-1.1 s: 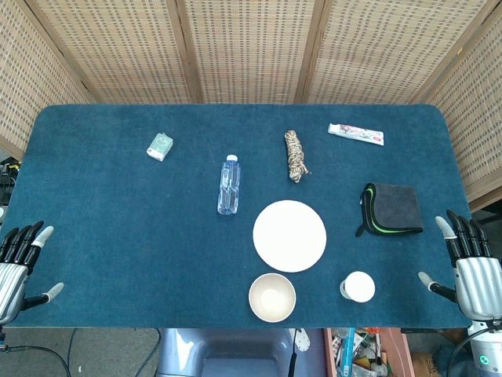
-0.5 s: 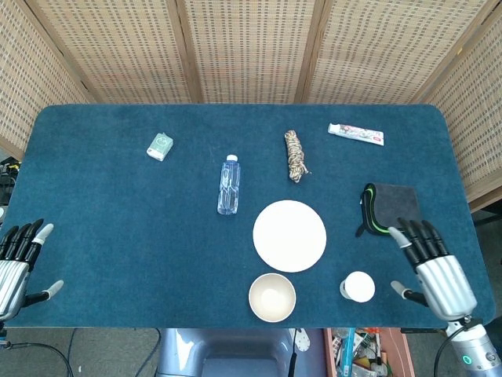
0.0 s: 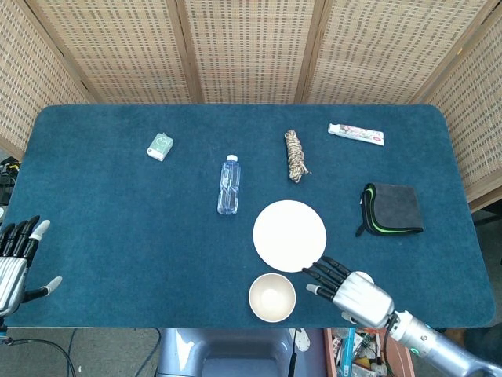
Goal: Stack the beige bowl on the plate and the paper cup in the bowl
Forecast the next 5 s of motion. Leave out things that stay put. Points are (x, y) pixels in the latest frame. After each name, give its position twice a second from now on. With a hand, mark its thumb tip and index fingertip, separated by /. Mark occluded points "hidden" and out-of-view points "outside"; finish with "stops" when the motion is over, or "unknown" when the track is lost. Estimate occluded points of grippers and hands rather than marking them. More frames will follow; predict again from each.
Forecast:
beige bowl: (272, 298) (272, 298) (269, 299) (260, 292) (276, 238) (282, 225) (281, 226) (290, 232) (300, 233) stops
left robot hand: (60, 278)/(49, 221) (58, 275)/(44, 218) stops
right robot hand: (307, 287)/(303, 269) (281, 301)/(270, 285) (269, 303)/(252, 284) (268, 291)/(248, 270) (285, 240)/(271, 214) (289, 225)/(279, 201) (288, 227)/(278, 203) (289, 220)/(291, 208) (324, 242)/(325, 227) (362, 269)/(360, 250) (372, 285)/(368, 265)

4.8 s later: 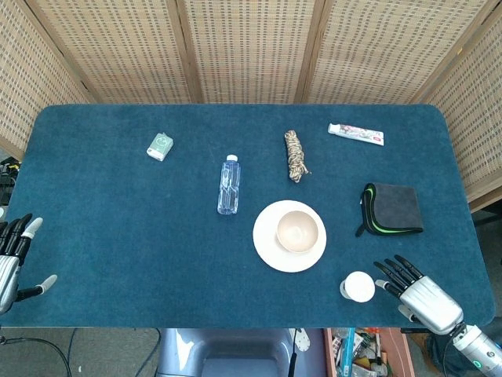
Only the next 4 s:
white paper cup: (358, 287) (358, 287) (347, 287) (332, 269) (307, 233) (294, 221) (295, 222) (293, 232) (296, 228)
right robot hand: (376, 282)/(374, 263) (367, 290)/(359, 267) (354, 286)/(342, 262) (338, 266)/(324, 239) (314, 228)/(303, 199) (298, 214)/(289, 188) (298, 216)/(290, 190) (296, 223)/(293, 202) (306, 224)/(304, 204)

